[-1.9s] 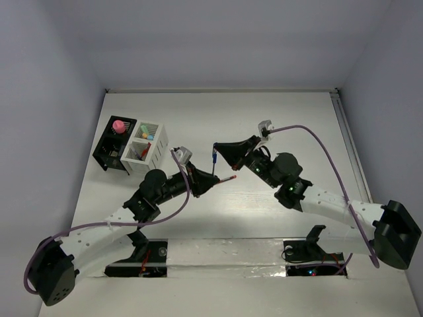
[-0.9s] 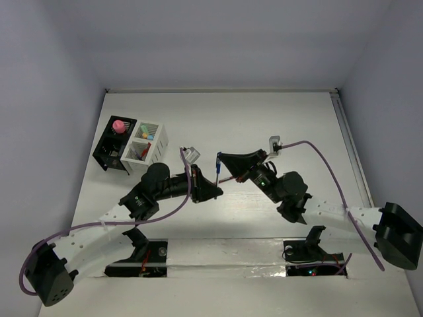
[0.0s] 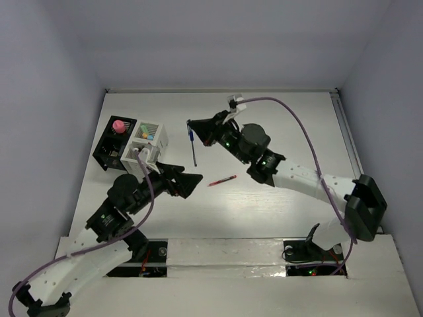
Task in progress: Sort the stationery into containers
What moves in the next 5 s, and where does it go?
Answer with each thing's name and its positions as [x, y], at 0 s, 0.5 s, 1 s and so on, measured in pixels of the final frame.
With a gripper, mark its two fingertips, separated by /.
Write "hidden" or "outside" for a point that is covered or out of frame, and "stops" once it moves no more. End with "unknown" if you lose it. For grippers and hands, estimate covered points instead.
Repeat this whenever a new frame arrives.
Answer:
blue pen: [192, 143] [154, 136] [134, 138] [135, 147] stops
red pen: [222, 180] [222, 180] [222, 180] [222, 180] [222, 180] [222, 180] [222, 180] [221, 179] [216, 175] [211, 171] [209, 166]
robot's left gripper: [184, 167]/[202, 175] [140, 153]/[163, 157] [139, 151]/[165, 155] [138, 147]/[164, 150] [174, 148]/[194, 154] [192, 157]/[205, 159] [178, 151]/[196, 155] [174, 150]/[193, 155] [182, 163]/[197, 166] [198, 169]/[207, 171] [204, 169]/[209, 170]
robot's right gripper: [190, 121]/[190, 121] [148, 116]/[148, 116] [128, 119]/[128, 119] [130, 133]/[138, 125] [206, 138]/[206, 138] [222, 178]/[233, 168] [216, 182]/[224, 168] [216, 182]/[217, 181] [219, 180]/[219, 180] [210, 167]/[210, 167] [208, 161]/[208, 161]

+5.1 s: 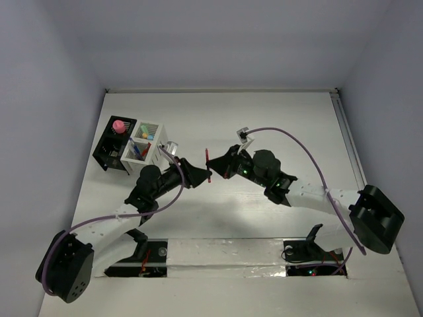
clear pen cap: [247, 148] [247, 148] hidden [247, 148] [247, 148] [247, 148] [247, 148] [247, 148] [245, 157] [220, 140] [217, 143]
robot's left gripper: [206, 170]/[210, 171] [210, 172]/[211, 172] [206, 168]/[207, 168] [206, 167]/[207, 167] [207, 166]/[207, 167] [207, 168]/[208, 168] [207, 168]/[208, 168] [208, 168]/[209, 168] [211, 171]/[212, 172] [216, 176]/[217, 176] [216, 175]/[216, 175]
robot's right gripper: [207, 161]/[207, 161] [206, 164]/[206, 164] [225, 159]/[232, 157] [239, 164]/[251, 164] [236, 160]/[249, 162] [238, 149]/[251, 151] [246, 148]/[252, 148] [248, 147]/[251, 148] [246, 153]/[246, 153] [222, 133]/[222, 133] [216, 138]/[216, 138]

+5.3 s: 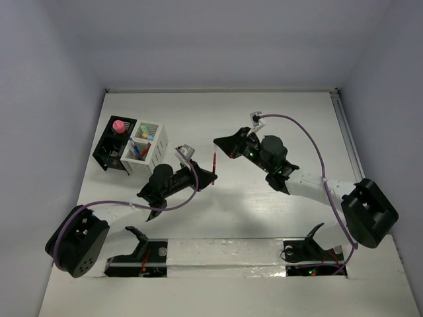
red pen: [214, 168] [214, 168] [214, 168] [213, 168] [213, 168] [214, 170] [216, 176] [215, 186] [214, 189] [214, 153] [213, 148]
clear pen cap: [215, 145] [214, 145] [213, 145] [214, 145] [214, 147] [214, 151] [215, 157] [216, 167] [214, 171] [212, 133] [208, 127]
robot's left gripper: [216, 174]/[216, 175] [216, 174]/[216, 175] [216, 174]/[216, 174] [216, 173]/[216, 174] [216, 173]/[216, 173] [215, 174]/[216, 175] [218, 179]/[219, 179] [217, 192]/[218, 192] [216, 195]/[216, 195] [217, 152]/[218, 152] [217, 154]/[217, 154]
robot's right gripper: [215, 138]/[216, 138] [215, 138]/[215, 138] [213, 139]/[214, 139] [215, 139]/[215, 139] [215, 140]/[215, 140] [214, 148]/[214, 148] [216, 153]/[216, 153] [216, 169]/[216, 169] [213, 172]/[213, 172] [219, 218]/[219, 218] [225, 215]/[227, 214]

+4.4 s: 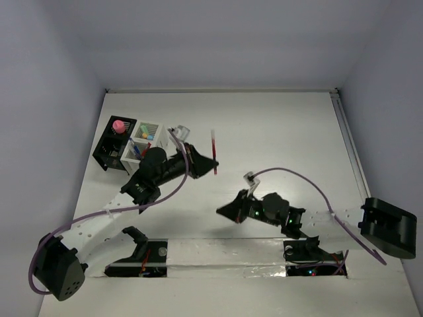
red pen: [214, 155] [213, 146] [213, 160] [214, 168] [214, 169] [216, 171] [219, 172] [221, 174] [201, 163] [182, 152] [158, 142]
clear pen cap: [213, 134] [208, 125] [210, 139] [212, 149] hidden hidden hidden [218, 155] hidden hidden hidden
robot's left gripper: [217, 162]/[218, 162] [217, 152]/[218, 153] [217, 166]/[217, 166] [217, 173]/[218, 174] [216, 174]/[217, 175] [217, 175]/[218, 175] [218, 176]/[218, 177] [223, 178]/[223, 178] [212, 162]/[215, 165] [175, 149]/[188, 154] [138, 139]/[163, 141]
robot's right gripper: [216, 208]/[216, 208] [225, 218]/[225, 217] [218, 180]/[230, 167] [205, 145]/[219, 135] [206, 149]/[208, 147] [206, 154]/[208, 152] [208, 155]/[210, 153] [210, 158]/[212, 156] [209, 158]/[211, 157] [197, 149]/[199, 149] [144, 119]/[145, 118]

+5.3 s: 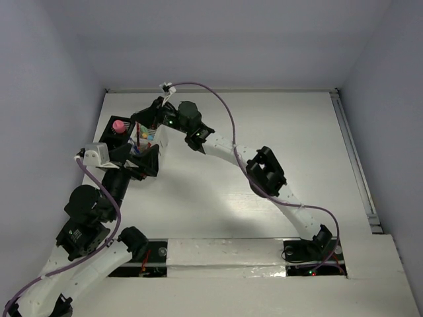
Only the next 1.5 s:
robot's right gripper: [131, 117]/[132, 116] [128, 131]/[135, 124] [142, 133]/[154, 121] [241, 133]/[261, 123]

